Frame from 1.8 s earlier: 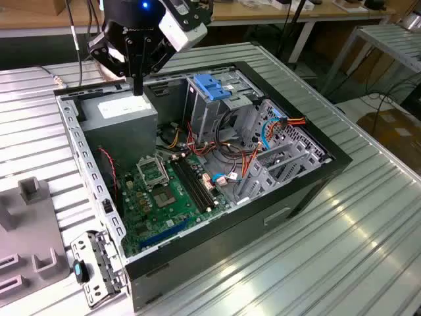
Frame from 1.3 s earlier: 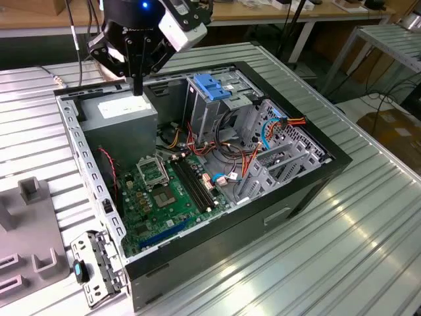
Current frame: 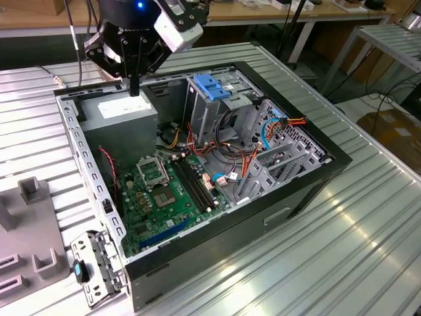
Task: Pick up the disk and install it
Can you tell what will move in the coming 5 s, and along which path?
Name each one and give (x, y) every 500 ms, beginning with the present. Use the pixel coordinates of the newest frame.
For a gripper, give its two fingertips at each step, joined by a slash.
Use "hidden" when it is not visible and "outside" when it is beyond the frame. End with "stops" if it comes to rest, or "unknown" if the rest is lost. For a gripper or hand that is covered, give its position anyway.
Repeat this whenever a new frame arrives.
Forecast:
gripper: (137, 95)/(136, 95) (135, 96)/(134, 96) (132, 96)/(132, 96) (130, 97)/(130, 97) (129, 97)/(129, 97) (128, 97)/(127, 97) (127, 97)/(126, 97) (126, 98)/(125, 98) (124, 98)/(124, 98) stops

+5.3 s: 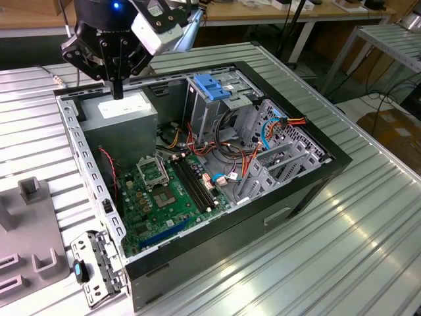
gripper: (120, 99)/(120, 99) (119, 99)/(119, 99) (118, 99)/(118, 99) (117, 99)/(117, 99) (116, 100)/(116, 100) (115, 100)/(115, 100) (114, 100)/(114, 100) (113, 100)/(113, 100) stops

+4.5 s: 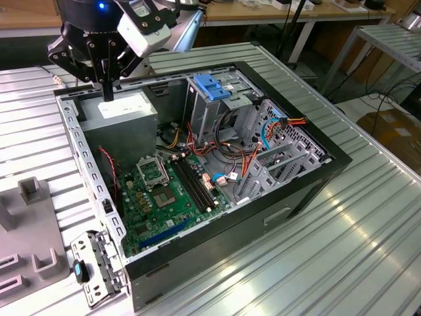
gripper: (111, 101)/(111, 101) (110, 101)/(110, 101) (109, 101)/(108, 101) (107, 101)/(107, 102) (105, 102)/(105, 102) (101, 103)/(101, 103) (98, 103)/(98, 103) (95, 104)/(94, 104) (92, 105)/(92, 105) (90, 105)/(89, 105) (88, 106)/(87, 106)

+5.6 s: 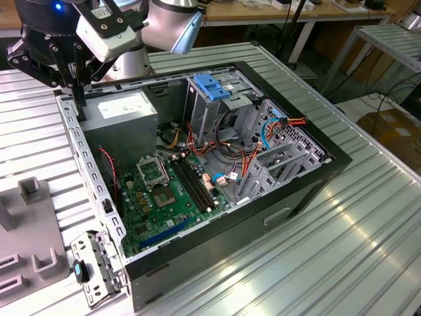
gripper: (84, 106)/(84, 106) (81, 107)/(81, 107) (78, 108)/(78, 108) (75, 108)/(75, 108) (72, 109)/(71, 109) (67, 110)/(67, 110) (63, 111)/(63, 111) (60, 111)/(60, 112) (56, 112)/(56, 112) (53, 113)/(53, 113) (49, 114)/(49, 114)

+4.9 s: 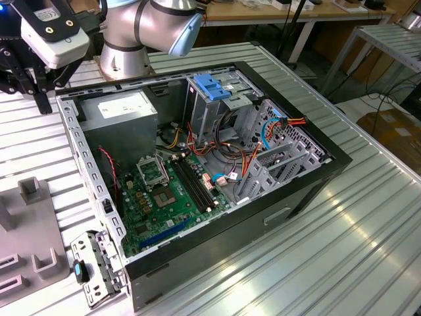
gripper: (50, 114)/(49, 114) (47, 114)/(46, 114) (44, 115)/(43, 115) (39, 116)/(38, 116) (35, 117)/(35, 117) (32, 117)/(31, 118) (28, 118)/(27, 118) (23, 119)/(22, 120) (18, 120)/(18, 121) (15, 121)/(14, 121) (11, 122)/(10, 122)

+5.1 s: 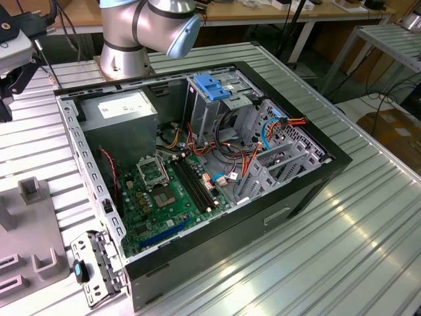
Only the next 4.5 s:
gripper: (10, 122)/(10, 122) (6, 123)/(6, 123) (0, 124)/outside outside outside outside outside outside outside outside

